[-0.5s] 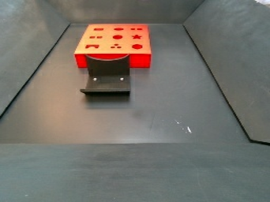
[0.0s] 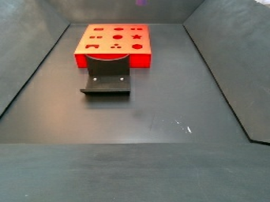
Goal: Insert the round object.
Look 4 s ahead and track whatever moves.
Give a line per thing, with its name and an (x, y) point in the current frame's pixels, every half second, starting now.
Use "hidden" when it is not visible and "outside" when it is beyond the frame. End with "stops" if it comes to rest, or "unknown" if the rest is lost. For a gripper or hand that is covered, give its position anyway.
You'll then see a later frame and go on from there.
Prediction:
purple cylinder peg: (141, 2) (131, 5) (122, 8) (115, 11) (116, 13) (117, 16) (118, 18) (116, 19) (115, 20)

